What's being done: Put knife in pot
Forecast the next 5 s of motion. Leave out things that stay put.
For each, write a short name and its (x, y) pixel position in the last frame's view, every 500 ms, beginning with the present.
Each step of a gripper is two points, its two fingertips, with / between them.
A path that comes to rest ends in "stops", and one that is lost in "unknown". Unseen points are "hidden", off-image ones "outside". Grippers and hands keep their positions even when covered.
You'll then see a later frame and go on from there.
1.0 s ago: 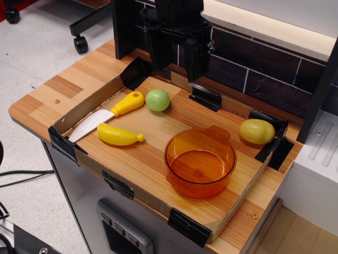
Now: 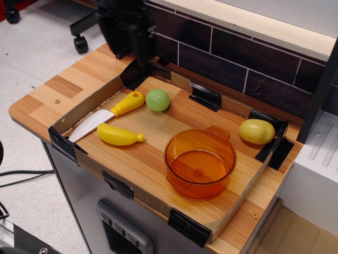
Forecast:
toy knife with yellow handle and white blade: (108, 115) (108, 115) (108, 115) (108, 115) (107, 114) (106, 110) (105, 96) (120, 81) (166, 94) (177, 135) (178, 153)
black robot gripper: (118, 55)/(144, 64) (119, 75)/(145, 90) (123, 96)/(147, 111) (117, 102)/(138, 117) (116, 104)/(131, 115) (117, 99)/(131, 109) (116, 83)/(131, 91) (128, 64)/(147, 69) (173, 74)/(196, 79) (187, 118)/(211, 125) (190, 135)/(213, 144)

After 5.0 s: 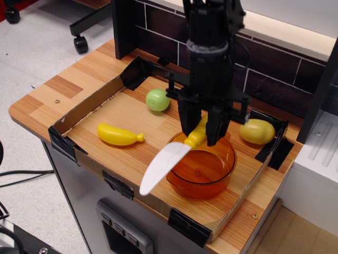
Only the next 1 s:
toy knife with yellow handle and white blade: (178, 153) (185, 166) (187, 169)
black robot gripper: (190, 135)/(213, 144) (189, 137)/(226, 154) (174, 94)/(216, 107)

